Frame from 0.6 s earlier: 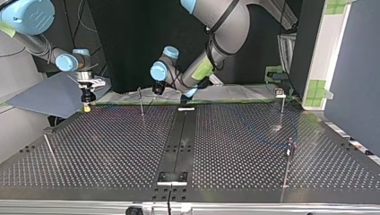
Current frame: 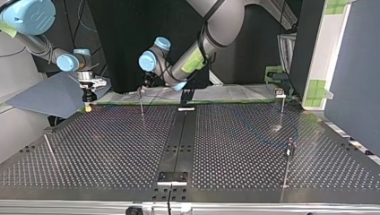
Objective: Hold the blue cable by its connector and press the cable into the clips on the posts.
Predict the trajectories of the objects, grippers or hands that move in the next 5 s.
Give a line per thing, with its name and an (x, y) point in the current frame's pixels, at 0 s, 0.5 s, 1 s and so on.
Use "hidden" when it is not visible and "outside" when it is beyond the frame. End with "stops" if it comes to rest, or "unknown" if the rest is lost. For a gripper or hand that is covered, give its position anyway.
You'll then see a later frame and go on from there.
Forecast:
robot's left gripper: (146, 89) (142, 85) (143, 85) (146, 86) (146, 84) (133, 76) (141, 77) (149, 75) (153, 71) (161, 67) (168, 66)
robot's right gripper: (92, 108) (93, 108) (94, 107) (94, 107) (94, 107) (95, 107) (96, 107) (99, 107) (102, 107) stops

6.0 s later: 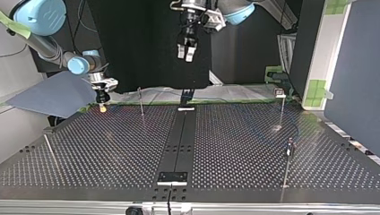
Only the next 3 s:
robot's left gripper: (185, 59) (196, 57) (206, 54) stops

